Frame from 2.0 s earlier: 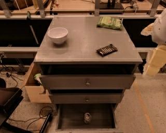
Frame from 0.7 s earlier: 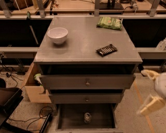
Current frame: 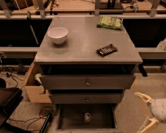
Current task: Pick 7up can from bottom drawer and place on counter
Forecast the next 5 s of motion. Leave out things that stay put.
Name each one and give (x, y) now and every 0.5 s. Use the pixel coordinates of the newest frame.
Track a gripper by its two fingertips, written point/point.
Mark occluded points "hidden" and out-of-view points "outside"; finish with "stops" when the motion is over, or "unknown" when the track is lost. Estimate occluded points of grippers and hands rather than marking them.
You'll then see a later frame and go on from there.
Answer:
robot gripper: (134, 94)/(137, 132) (129, 99)/(139, 132) (127, 100)/(139, 132) (120, 105)/(128, 132) (111, 110)/(116, 132) (103, 112)/(106, 132) (95, 112)/(97, 132) (92, 111)/(93, 132) (92, 109)/(92, 132) (93, 106)/(92, 129) (93, 104)/(92, 127)

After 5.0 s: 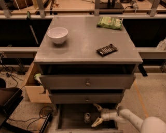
silver 7up can: (87, 118) (87, 118) (87, 118) (87, 118) (87, 117) (87, 117) (87, 116) (86, 116) (86, 115) (93, 116) (100, 117)
robot gripper: (93, 104)/(92, 127) (92, 103)/(91, 125) (91, 104)/(90, 126) (90, 105)/(89, 126) (88, 107)/(87, 124) (86, 109)/(85, 122) (85, 110)/(84, 121) (84, 110)/(84, 120) (84, 109)/(84, 119) (91, 109)/(91, 120) (98, 109)/(98, 120)

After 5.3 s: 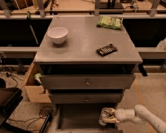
silver 7up can: (104, 117) (115, 112) (120, 107) (123, 104) (133, 100) (148, 91) (158, 68) (159, 44) (148, 23) (145, 18) (135, 16)
robot gripper: (102, 109)/(102, 120) (114, 103)/(113, 114) (119, 98)/(118, 109) (122, 93)/(120, 105) (133, 88)/(129, 101) (149, 77)/(144, 92) (161, 55)/(156, 68) (162, 31)/(157, 44) (150, 8)/(144, 22) (147, 5)/(140, 17) (137, 3)/(132, 15)

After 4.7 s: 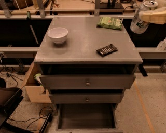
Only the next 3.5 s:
silver 7up can: (144, 16) (130, 16) (114, 17) (105, 21) (103, 25) (101, 28) (100, 28) (99, 30)
robot gripper: (145, 4)/(139, 16) (132, 3)/(126, 15) (116, 5)/(111, 15) (106, 10)/(102, 19) (103, 15)/(99, 23) (102, 18)/(97, 26) (101, 18)/(96, 26) (99, 19)/(94, 29)

